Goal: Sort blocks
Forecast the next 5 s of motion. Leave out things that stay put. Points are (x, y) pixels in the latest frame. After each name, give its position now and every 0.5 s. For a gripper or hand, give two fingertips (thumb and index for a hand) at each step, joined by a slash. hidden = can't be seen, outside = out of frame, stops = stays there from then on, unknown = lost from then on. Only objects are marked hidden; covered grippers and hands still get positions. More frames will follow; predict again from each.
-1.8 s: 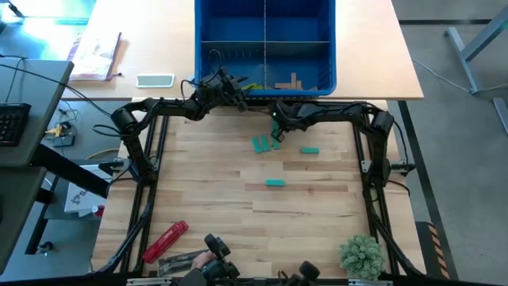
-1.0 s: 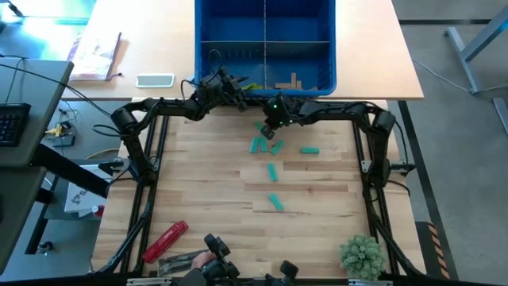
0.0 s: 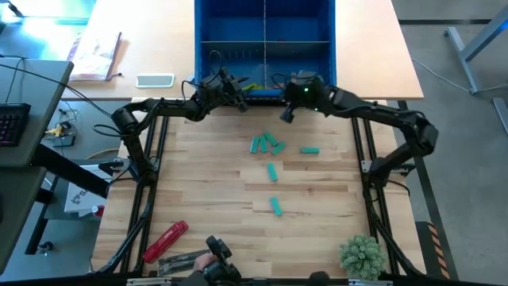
teal block: (254, 145) (254, 145) (254, 145) (254, 145) (254, 145) (254, 145) (254, 145) (255, 144) (256, 144) (258, 143) (268, 149)
teal block: (264, 144) (264, 144) (264, 144) (264, 144) (264, 144) (264, 144) (264, 144) (264, 144) (264, 144) (266, 145) (282, 158)
teal block: (279, 149) (279, 149) (279, 149) (279, 149) (279, 149) (279, 149) (279, 149) (279, 149) (279, 149) (279, 149) (290, 157)
hand on the right: outside (317, 284)/(333, 275) (313, 257)/(340, 251) (317, 257)/(341, 249) (319, 257)/(340, 248) (319, 257)/(340, 248) (319, 257)/(341, 250) stops
robot's left gripper: (250, 79)/(253, 86) (250, 79)/(253, 86) (249, 80)/(253, 86) (251, 75)/(256, 83) (257, 130)/(257, 138) (258, 144)/(258, 151) (253, 132)/(260, 137) (249, 138)/(258, 143) (248, 147)/(256, 152) (251, 147)/(253, 149) (266, 148)/(267, 151)
robot's right gripper: (278, 94)/(278, 94) (283, 96)/(286, 87) (294, 99)/(297, 90) stops

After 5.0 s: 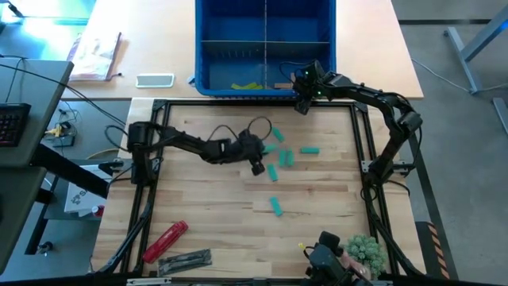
teal block: (268, 149) (263, 121) (237, 52) (232, 34) (227, 16) hidden hidden hidden hidden hidden hidden
hand on the left: outside outside (214, 269)/(199, 256) (216, 236)/(199, 225) (218, 204)/(198, 194) (222, 199)/(198, 188) (229, 239)/(212, 220) (221, 271)/(207, 264) outside outside outside
robot's left gripper: (266, 148)/(267, 151) (260, 120)/(261, 123) (235, 53)/(237, 55) (228, 15)/(231, 16) (223, 14)/(227, 15) (227, 14)/(233, 17) (242, 16)/(249, 23) (262, 92)/(263, 102) (270, 143)/(269, 152) (276, 161)/(274, 169) (277, 168)/(273, 177)

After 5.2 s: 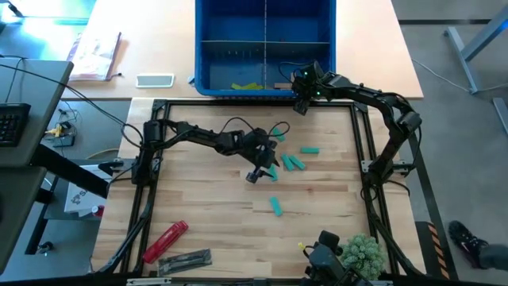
teal block: (272, 172) (272, 175) (273, 176) (272, 174) (271, 149) (258, 90) (232, 37) (222, 12) (223, 6) stops
hand on the left: outside outside outside outside outside outside (200, 237)/(182, 222) (202, 220)/(184, 208) (206, 199)/(187, 188) stops
robot's left gripper: (280, 167)/(274, 176) (275, 171)/(270, 180) (274, 174)/(270, 181) (273, 176)/(273, 177) (270, 150)/(270, 151) (261, 91)/(261, 92) (224, 31)/(225, 31) (224, 10)/(225, 10) stops

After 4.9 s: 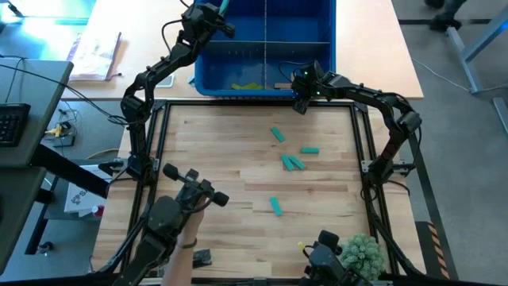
hand on the left: (206, 199)/(187, 188) (206, 199)/(187, 188) (206, 199)/(187, 188) (206, 199)/(187, 188) (206, 199)/(183, 188) (206, 203)/(182, 188) (206, 250)/(190, 233) outside outside outside outside
robot's left gripper: (222, 7)/(224, 8) (222, 7)/(224, 8) (222, 7)/(224, 8) (221, 7)/(223, 8) (221, 8)/(224, 9) (220, 9)/(226, 12) (241, 32)/(243, 36) (249, 107)/(249, 108) (261, 138)/(261, 138) (268, 135)/(268, 141) (249, 105)/(251, 112)

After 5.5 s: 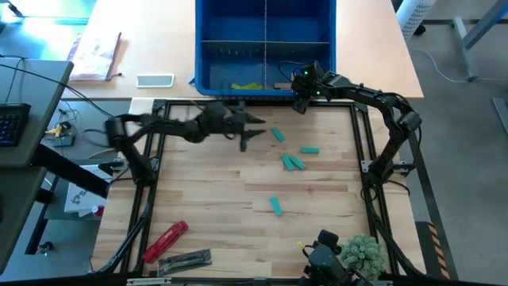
robot's left gripper: (265, 122)/(266, 129) (280, 132)/(281, 138) (284, 128)/(287, 134) (283, 133)/(286, 138) (279, 149)/(280, 154) (276, 150)/(277, 155) (268, 142)/(273, 147) (268, 152)/(274, 155) (254, 143)/(259, 148) (261, 140)/(265, 146) (261, 144)/(266, 149)

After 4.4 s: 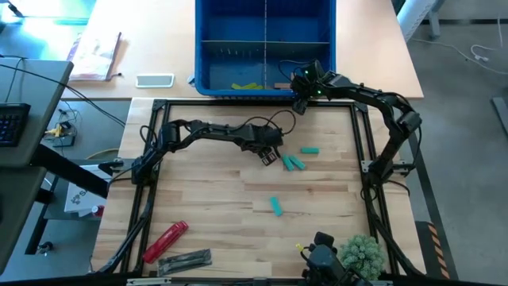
teal block: hidden hidden hidden (265, 110) (256, 73) (236, 26) hidden hidden hidden hidden hidden
hand on the left: outside outside outside outside (216, 252)/(201, 237) (211, 227)/(195, 214) (205, 204)/(183, 192) (204, 228)/(182, 211) (201, 266)/(186, 249) (196, 279)/(187, 272) outside
robot's left gripper: (260, 141)/(264, 147) (261, 143)/(266, 148) (264, 148)/(265, 150) (269, 138)/(270, 141) (245, 75)/(246, 78) (233, 21)/(235, 23) (219, 11)/(224, 14) (219, 15)/(228, 21) (239, 71)/(241, 80) (235, 91)/(239, 98) (242, 101)/(244, 109)

